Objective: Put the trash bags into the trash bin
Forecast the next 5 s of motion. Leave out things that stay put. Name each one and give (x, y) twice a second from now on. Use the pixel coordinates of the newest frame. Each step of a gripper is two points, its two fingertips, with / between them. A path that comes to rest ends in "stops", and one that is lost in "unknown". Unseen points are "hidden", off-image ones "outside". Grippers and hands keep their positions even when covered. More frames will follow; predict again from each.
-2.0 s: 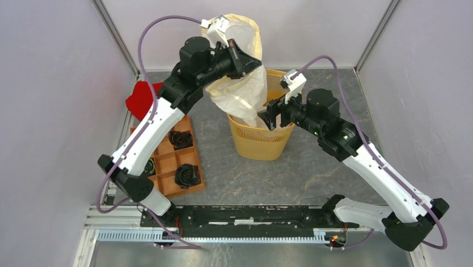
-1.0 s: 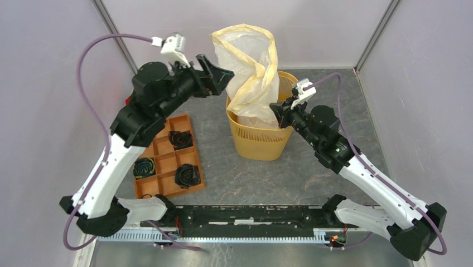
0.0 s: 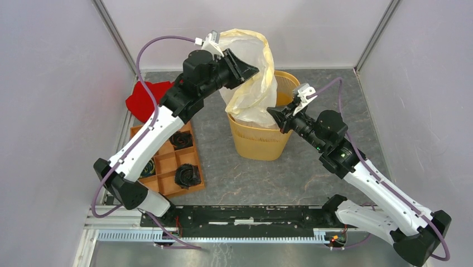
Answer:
translucent trash bag: (250, 78) (244, 83) (243, 85) (245, 86) (258, 86) (269, 86) (257, 96) (258, 98) (258, 91) (254, 93) (251, 109)
robot's left gripper: (254, 71)/(257, 69) (240, 87)/(240, 87) (242, 87)/(242, 87) (234, 95)/(234, 95) (235, 128)/(235, 128) (249, 116)/(249, 116) (236, 133)/(236, 133) (235, 134)/(235, 134) (214, 122)/(229, 122) (216, 116)/(219, 116) (224, 130)/(224, 130)
robot's right gripper: (268, 108)/(268, 108) (273, 113)/(292, 104) (257, 93)/(276, 84) (279, 96)/(279, 96) (299, 90)/(299, 90) (310, 99)/(310, 99) (295, 115)/(316, 107) (285, 122)/(296, 119) (290, 120)/(290, 120) (294, 122)/(294, 122) (295, 135)/(296, 135)

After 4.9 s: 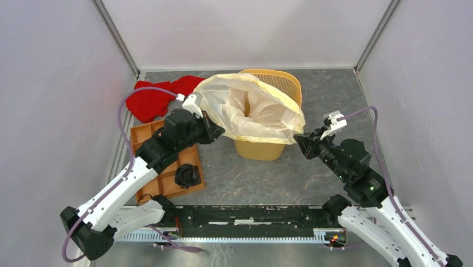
translucent trash bag: (250, 108) (256, 115) (257, 114) (258, 114) (261, 108) (262, 101) stops
robot's left gripper: (223, 129)/(223, 129) (221, 130)/(225, 130) (193, 120)/(211, 117) (198, 109)/(208, 104) (205, 102)/(213, 97) (211, 84)/(214, 82) (218, 78)/(219, 78) (209, 76)/(214, 74) (209, 84)/(220, 80) (215, 98)/(222, 94) (219, 103)/(225, 98)
robot's right gripper: (294, 134)/(296, 134) (292, 137)/(311, 130) (292, 116)/(314, 97) (261, 99)/(278, 78) (282, 70)/(284, 69) (296, 67)/(301, 66) (298, 66)/(299, 66) (292, 69)/(309, 63) (267, 75)/(283, 54) (256, 77)/(268, 58) (257, 63)/(262, 58)

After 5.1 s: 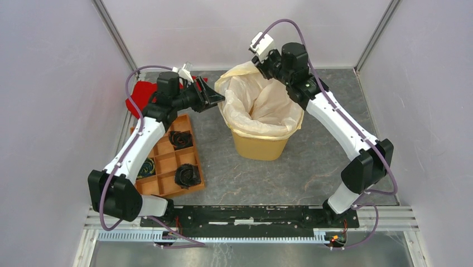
robot's left gripper: (219, 102)/(225, 98) (220, 102)/(224, 99) (221, 102)/(225, 99) (222, 102)/(225, 100) (228, 108)/(228, 108) (230, 119)/(230, 119) (230, 119)/(230, 119) (230, 119)/(230, 119) (231, 121)/(231, 121) (234, 133)/(234, 133) (234, 133)/(234, 133)
robot's right gripper: (256, 62)/(261, 56) (251, 73)/(265, 53) (255, 68)/(265, 56) (255, 60)/(258, 57) (255, 60)/(261, 55) (259, 65)/(277, 52) (304, 77)/(321, 73) (306, 85)/(316, 85) (302, 100)/(304, 100) (298, 109)/(305, 108) (309, 124)/(331, 119)

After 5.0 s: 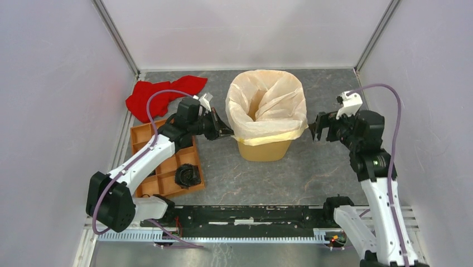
robot's left gripper: (234, 133)/(234, 133) (234, 132)/(234, 132) (234, 133)/(234, 133) (235, 136)/(235, 136) (235, 136)/(235, 136) (234, 136)/(234, 136) (229, 138)/(230, 138) (223, 136)/(231, 134) stops
robot's right gripper: (309, 125)/(330, 120) (289, 138)/(301, 130) (292, 138)/(295, 137) (293, 152)/(306, 147) (299, 133)/(313, 129) (293, 149)/(295, 148) (300, 144)/(317, 139) (287, 99)/(306, 89) (258, 105)/(271, 95) (266, 106)/(279, 96) (237, 134)/(245, 125)

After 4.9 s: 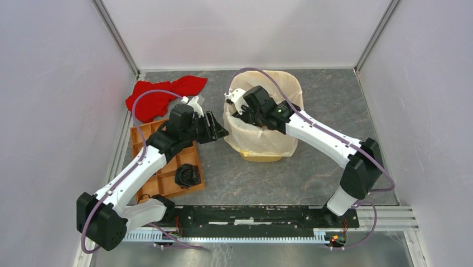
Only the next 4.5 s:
translucent trash bag: (263, 114) (264, 115) (262, 115) (263, 117) (264, 117) (291, 119) (342, 125) (365, 127) stops
yellow trash bin: (263, 117) (263, 118) (262, 118) (263, 120) (264, 121) (290, 123) (339, 129) (361, 131) stops
robot's left gripper: (219, 135)/(228, 133) (219, 137)/(229, 135) (219, 139)/(230, 136) (208, 134)/(222, 131) (190, 131)/(206, 126) (184, 131)/(200, 126) (187, 130)/(203, 126) (191, 130)/(208, 127) (192, 135)/(208, 133) (182, 124)/(199, 123)
robot's right gripper: (241, 132)/(249, 124) (270, 126)/(281, 117) (238, 139)/(250, 128) (259, 138)/(275, 127) (258, 137)/(275, 126) (282, 134)/(302, 130) (338, 141)/(361, 145) (360, 143)/(382, 152) (350, 127)/(374, 135) (344, 87)/(373, 86)

